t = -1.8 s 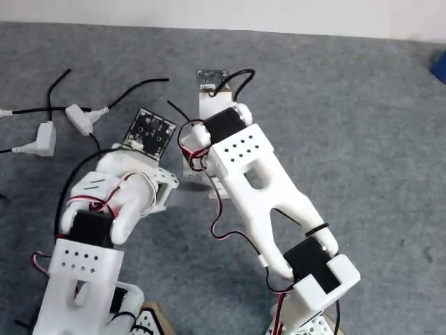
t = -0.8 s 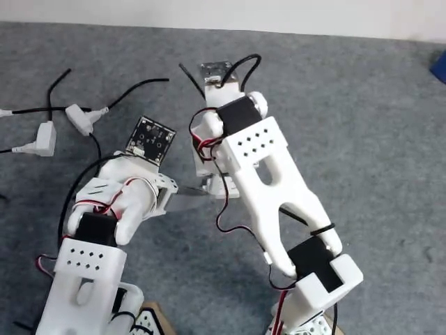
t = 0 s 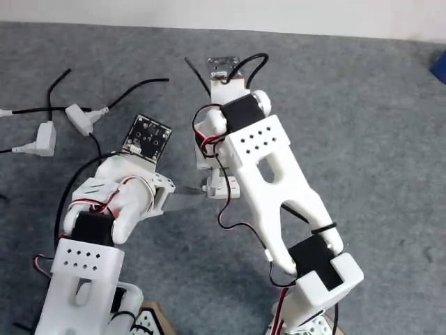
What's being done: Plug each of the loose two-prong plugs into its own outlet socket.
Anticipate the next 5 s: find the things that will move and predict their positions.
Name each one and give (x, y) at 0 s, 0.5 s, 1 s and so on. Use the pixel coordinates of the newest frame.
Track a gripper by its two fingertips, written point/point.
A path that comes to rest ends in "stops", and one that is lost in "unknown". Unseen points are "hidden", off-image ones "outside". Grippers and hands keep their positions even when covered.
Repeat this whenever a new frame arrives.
white two-prong plug with black cord: (210, 138) (206, 140) (207, 150) (233, 190) (248, 208) (246, 202) (248, 196) (247, 197) stops
left gripper: (205, 198)/(203, 193) (211, 196)/(209, 191) (214, 193)/(212, 188) (200, 186)/(198, 182) (168, 185)/(166, 181) (155, 197)/(154, 192) (151, 204)/(149, 199) (152, 209)/(151, 204) (152, 213)/(151, 208) (152, 221)/(151, 216) (147, 226)/(146, 221)
right gripper: (211, 173)/(222, 172) (210, 174)/(221, 172) (210, 176)/(221, 174) (224, 188)/(235, 185) (249, 206)/(259, 201) (254, 204)/(266, 193) (261, 209)/(273, 190) (249, 241)/(251, 215) (247, 243)/(248, 217) (245, 238)/(247, 217) (243, 234)/(245, 223)

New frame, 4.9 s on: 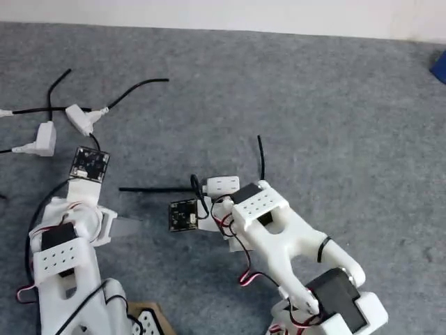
white two-prong plug with black cord: (249, 197) (250, 210) (251, 223) (252, 233) stops
right gripper: (244, 233)/(246, 222) (237, 238)/(242, 226) (230, 244)/(238, 230) (224, 248)/(235, 233) (226, 250)/(236, 232) (225, 256)/(233, 234) (230, 258)/(236, 236) (244, 252)/(247, 235) (241, 252)/(244, 237) (240, 250)/(243, 239) (241, 247)/(244, 239)

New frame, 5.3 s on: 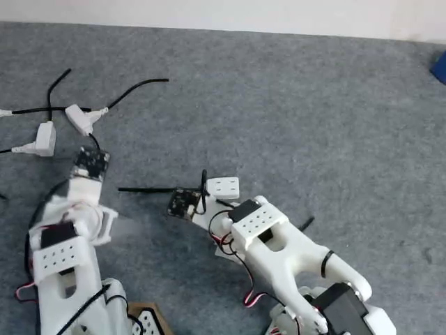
white two-prong plug with black cord: (255, 236) hidden hidden (227, 191) (227, 216) (220, 221) (225, 230) (237, 236) (236, 244) (238, 250) (237, 250)
left gripper: (144, 227)/(144, 222) (162, 181)/(161, 177) (166, 152)/(164, 147) (215, 188)/(213, 183) (208, 193)/(207, 188) (189, 189)/(188, 184) (172, 169)/(171, 164) (154, 175)/(152, 170) (131, 186)/(130, 181) (125, 188)/(123, 183) (123, 189)/(121, 184)
right gripper: (241, 244)/(245, 237) (217, 223)/(223, 217) (215, 216)/(221, 211) (210, 198)/(217, 193) (201, 215)/(208, 210) (206, 222)/(214, 215) (247, 244)/(257, 230) (276, 257)/(285, 238) (255, 263)/(262, 241) (237, 260)/(240, 238) (226, 253)/(228, 241)

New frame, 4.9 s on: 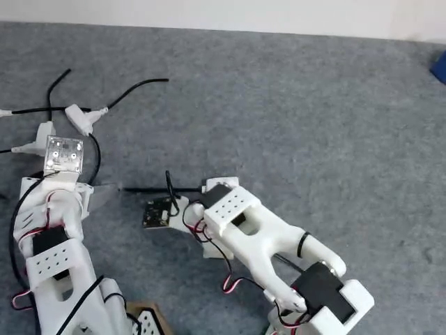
white two-prong plug with black cord: (237, 249) (237, 252) (239, 254) hidden hidden hidden hidden hidden hidden (227, 207) (227, 207)
left gripper: (123, 188)/(121, 184) (123, 189)/(122, 184) (124, 189)/(123, 184) (131, 186)/(130, 181) (164, 174)/(163, 169) (179, 188)/(178, 183) (193, 202)/(194, 196) (193, 202)/(193, 197) (184, 190)/(184, 186) (197, 196)/(196, 191) (194, 200)/(193, 195)
right gripper: (226, 253)/(228, 240) (226, 253)/(228, 243) (226, 252)/(229, 244) (227, 242)/(232, 235) (228, 214)/(234, 209) (225, 212)/(231, 206) (221, 209)/(228, 204) (223, 211)/(229, 206) (222, 214)/(228, 209) (213, 211)/(220, 205) (218, 208)/(225, 202)

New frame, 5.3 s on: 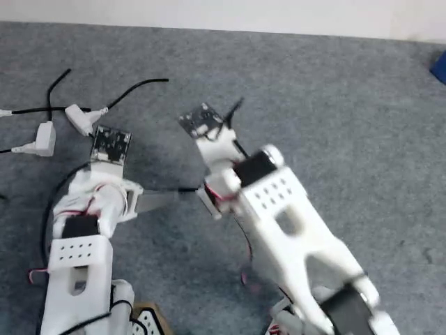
white two-prong plug with black cord: hidden (230, 156) (236, 158) (237, 161) (231, 163) (236, 162) (237, 162) (234, 163) (231, 164) (231, 165) (234, 166)
left gripper: (180, 197)/(178, 192) (179, 211)/(178, 206) (178, 207)/(176, 202) (178, 204)/(177, 200) (178, 204)/(177, 200) (178, 206)/(177, 201) (178, 206)/(177, 201) (177, 206)/(176, 201) (175, 205)/(174, 200) (175, 204)/(174, 199) (175, 201)/(174, 196)
right gripper: (224, 204)/(232, 198) (211, 168)/(222, 164) (215, 175)/(226, 171) (216, 178)/(227, 173) (212, 182)/(223, 178) (216, 179)/(227, 174) (217, 179)/(228, 175) (214, 181)/(225, 176) (212, 182)/(224, 178) (224, 174)/(240, 170) (257, 153)/(278, 151)

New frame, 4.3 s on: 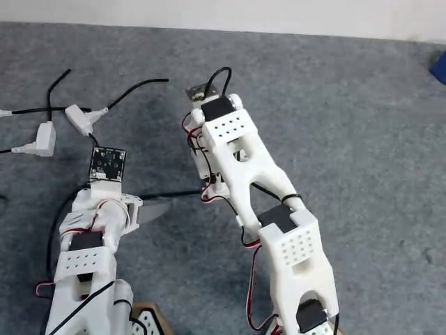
white two-prong plug with black cord: (231, 165) (233, 166) (235, 167) (236, 167) (236, 167) (237, 165) (247, 168) (245, 154) (129, 78) (54, 75) (82, 103)
white outlet socket with black cord: (202, 191) (203, 190) (204, 190) (205, 190) (205, 190) (205, 190) (208, 189) (199, 178) (87, 129) hidden hidden
left gripper: (175, 205)/(174, 200) (175, 202)/(174, 197) (175, 199)/(174, 194) (188, 201)/(183, 190) (210, 207)/(199, 185) (229, 213)/(215, 180) (229, 207)/(222, 178) (217, 190)/(212, 166) (105, 126)/(89, 107) (43, 127)/(22, 115) (61, 148)/(40, 133)
right gripper: (211, 182)/(224, 178) (244, 161)/(263, 159) (276, 141)/(302, 140) (288, 150)/(314, 149) (286, 179)/(310, 175) (284, 201)/(307, 196) (289, 197)/(312, 194) (289, 202)/(312, 199) (289, 204)/(311, 201) stops

